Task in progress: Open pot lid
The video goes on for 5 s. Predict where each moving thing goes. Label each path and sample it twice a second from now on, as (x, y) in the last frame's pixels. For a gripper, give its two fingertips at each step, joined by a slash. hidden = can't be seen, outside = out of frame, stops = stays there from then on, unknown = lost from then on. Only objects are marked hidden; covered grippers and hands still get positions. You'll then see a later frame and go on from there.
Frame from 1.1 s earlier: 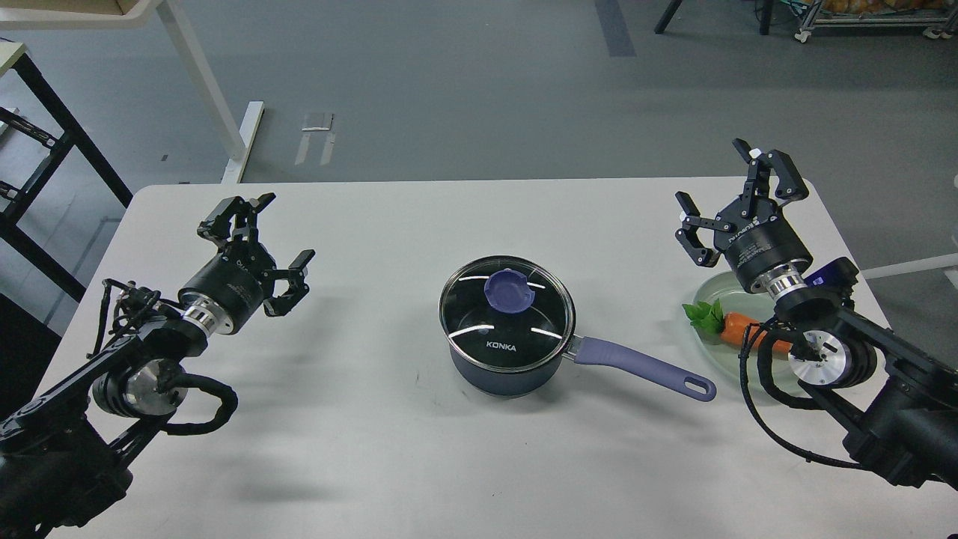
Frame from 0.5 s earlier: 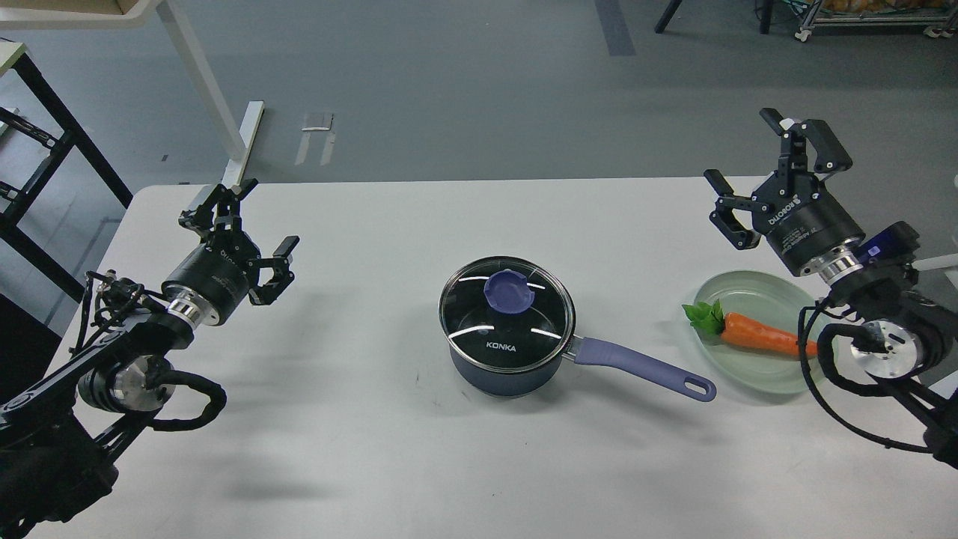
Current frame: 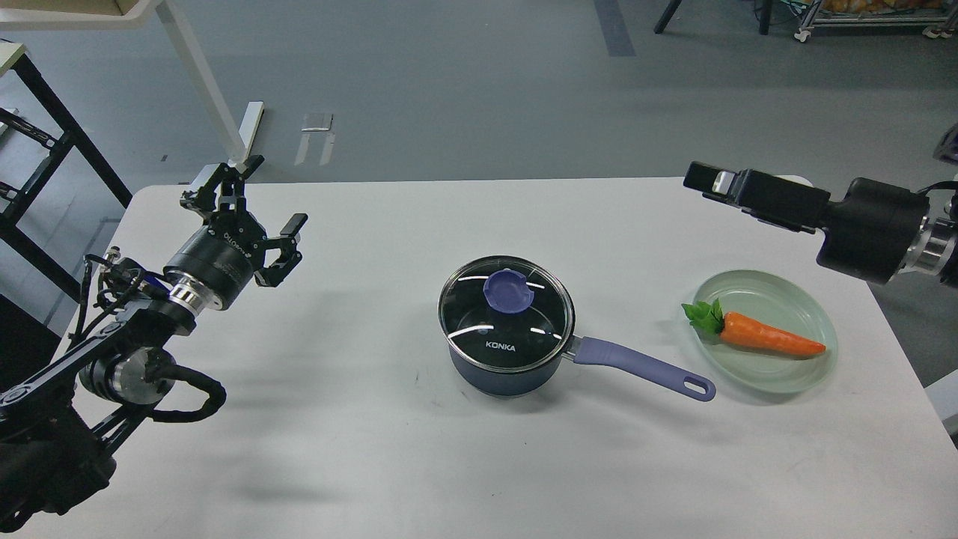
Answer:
glass lid with purple knob: (507, 313) (507, 313) (507, 313) (507, 313) (507, 312) (507, 311) (509, 311) (510, 311) (509, 311) (497, 295) (481, 272)
robot's left gripper: (254, 159)/(296, 212) (251, 151)/(293, 205) (250, 150)/(293, 204) (254, 146)/(297, 201) (290, 133)/(314, 187) (483, 217)/(449, 195) (513, 312)/(491, 252) (522, 313)/(500, 255) (524, 317)/(504, 266) (529, 299)/(522, 282) (501, 258)/(493, 240)
robot's right gripper: (690, 171)/(706, 184) (646, 381)/(668, 323) (642, 404)/(658, 348) (637, 381)/(645, 354) stops

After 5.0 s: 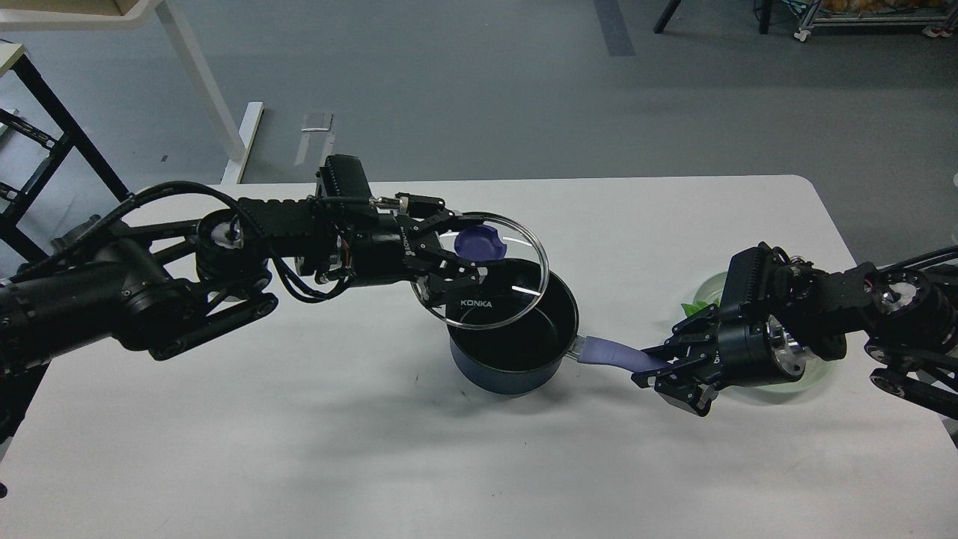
glass lid with purple knob: (481, 271) (352, 294) (253, 340) (233, 369) stops
robot's left gripper: (498, 256)/(489, 239) (333, 265)/(322, 249) (255, 318)/(242, 305) (238, 353)/(224, 339) (243, 367)/(205, 330) (240, 296)/(195, 278) (167, 141)/(184, 199) (140, 123)/(183, 180) (140, 123)/(183, 181) (146, 125)/(189, 183) (164, 152)/(205, 208)
robot's right gripper: (640, 377)/(645, 360) (640, 376)/(645, 360) (640, 376)/(646, 360) (640, 376)/(645, 360) (640, 376)/(646, 360) (640, 376)/(646, 360) (639, 377)/(645, 359) (637, 388)/(651, 348) (639, 358)/(663, 306) (670, 49)/(677, 91) (785, 44)/(735, 107)

